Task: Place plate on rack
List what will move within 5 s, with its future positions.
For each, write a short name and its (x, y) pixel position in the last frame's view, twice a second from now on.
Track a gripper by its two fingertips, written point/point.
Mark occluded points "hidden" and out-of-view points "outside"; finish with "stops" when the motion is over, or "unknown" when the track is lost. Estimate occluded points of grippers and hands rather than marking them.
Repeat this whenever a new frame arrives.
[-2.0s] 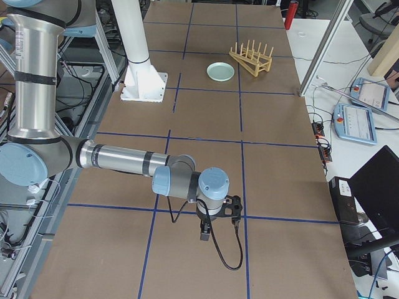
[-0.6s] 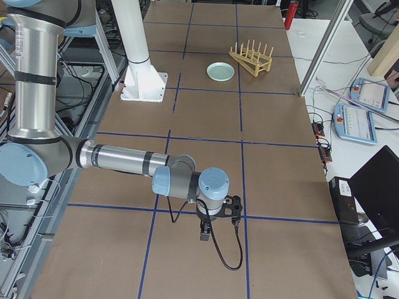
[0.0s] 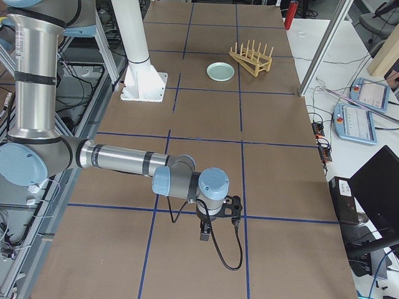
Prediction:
pale green plate: (220, 72) (220, 72) (220, 72) (220, 72) (220, 72) (220, 72) (220, 72) (225, 69) (231, 65) (237, 61) (249, 47)
robot's left gripper: (224, 3)/(224, 7) (224, 29)/(226, 33) (217, 51)/(220, 58) (219, 67)/(221, 75) (217, 74)/(219, 82) (219, 77)/(220, 83) (221, 78)/(222, 84) (222, 81)/(222, 81) (232, 74)/(232, 74) (249, 51)/(250, 51) (266, 22)/(267, 22)

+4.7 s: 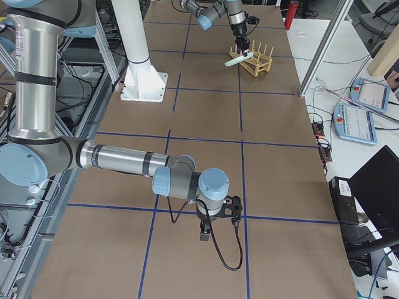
pale green plate: (239, 59) (254, 42) (266, 30) (268, 33) (267, 38) (265, 43) (263, 46) (263, 47) stops
robot's left gripper: (257, 39)/(258, 39) (267, 20)/(268, 20) (271, 21)/(271, 21) (271, 25)/(272, 25) (270, 31)/(270, 30) (267, 37)/(267, 36) (266, 39)/(266, 39) (265, 41)/(266, 39) (262, 33)/(267, 28) (250, 25)/(252, 29) outside/(237, 4)

